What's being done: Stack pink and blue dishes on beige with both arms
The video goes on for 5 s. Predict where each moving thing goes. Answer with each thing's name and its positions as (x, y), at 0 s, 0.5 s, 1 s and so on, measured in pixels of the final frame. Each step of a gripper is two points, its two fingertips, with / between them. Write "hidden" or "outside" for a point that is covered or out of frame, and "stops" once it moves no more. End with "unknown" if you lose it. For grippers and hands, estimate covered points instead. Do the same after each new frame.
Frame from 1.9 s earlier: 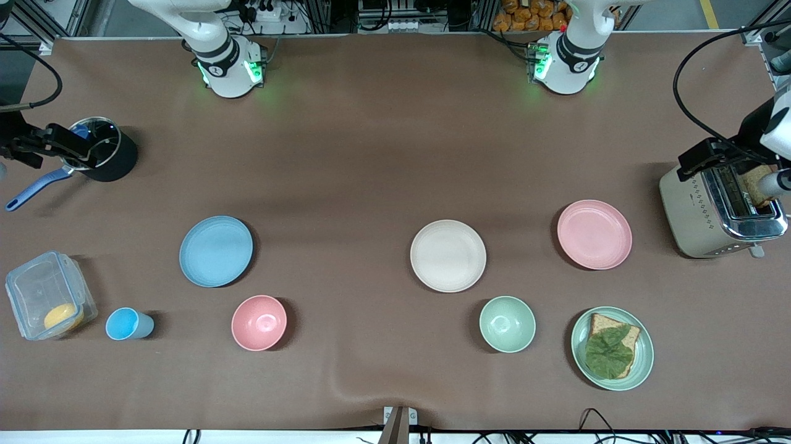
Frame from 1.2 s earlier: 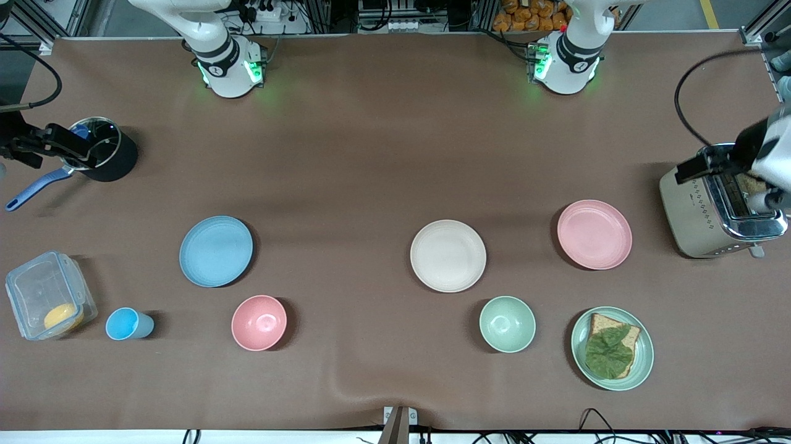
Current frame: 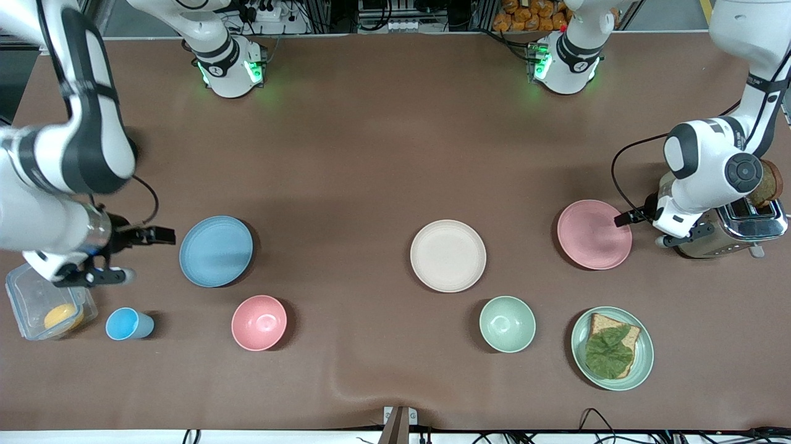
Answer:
pink plate: (595, 234) (600, 236) (605, 237) (606, 230) (591, 213) (521, 226) (472, 230) (466, 231) (459, 237) (452, 243) (450, 245)
blue plate: (216, 252) (216, 252) (216, 252) (217, 252) (219, 254) (214, 260) (232, 258) (267, 257) (284, 257) (294, 256) (305, 254)
robot's left gripper: (618, 225)/(647, 216) (616, 225)/(635, 219) (626, 225)/(628, 225) (657, 215)/(659, 214) (631, 201)/(633, 201) (551, 215)/(552, 215) (502, 217)/(503, 217) (498, 218)/(500, 217) (488, 224)/(490, 224) (484, 231)/(486, 230) (480, 234)/(482, 234)
robot's right gripper: (133, 245)/(173, 242) (147, 260)/(180, 260) (172, 251)/(201, 251) (186, 253)/(193, 252) (184, 257)/(186, 257) (169, 266)/(171, 265) (191, 267)/(193, 267) (229, 261)/(231, 261) (247, 256)/(249, 256) (252, 254)/(254, 254) (266, 250)/(268, 250)

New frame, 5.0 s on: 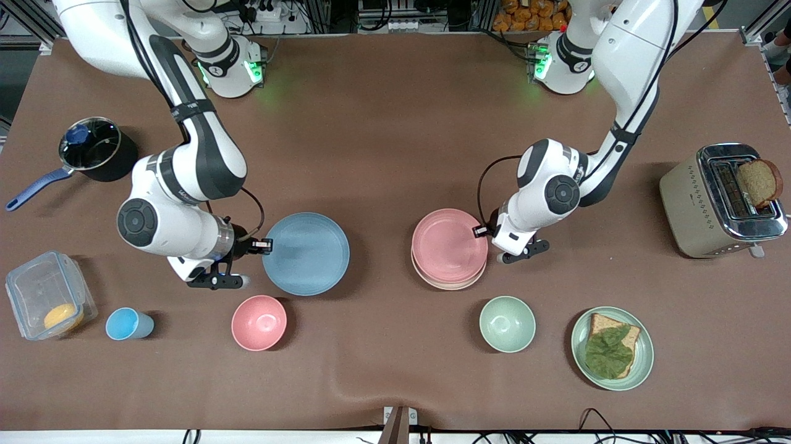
blue plate: (305, 254) (319, 252) (326, 252) (329, 252) (344, 248) (391, 246) (419, 250) (435, 253) (443, 253) (447, 253) (449, 253)
robot's left gripper: (480, 234)/(482, 234) (479, 237)/(480, 236) (480, 238)/(481, 237) (477, 240)/(486, 237) (492, 250)/(523, 240) (574, 240)/(618, 233) (690, 207)/(741, 194) (708, 184)/(761, 172) (690, 185)/(741, 177) (683, 180)/(734, 174) (667, 190)/(719, 186)
robot's right gripper: (266, 250)/(268, 250) (280, 246)/(282, 246) (288, 244)/(289, 244) (290, 244)/(292, 244) (305, 238)/(307, 238) (353, 233)/(355, 233) (386, 238)/(387, 238) (397, 242)/(398, 242) (407, 241)/(409, 241) (412, 244)/(413, 244) (406, 244)/(423, 246)

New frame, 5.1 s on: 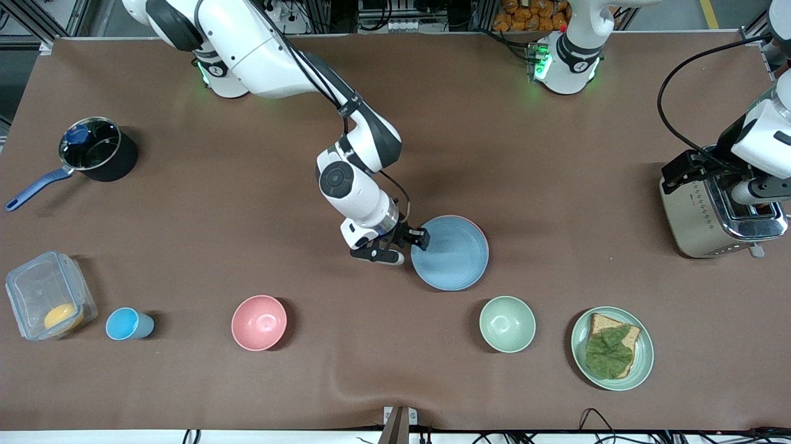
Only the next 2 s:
robot's right gripper: (404, 245)/(425, 247) (329, 263)/(362, 264) (198, 268)/(235, 262) (107, 223)/(148, 219) (84, 182)/(128, 183)

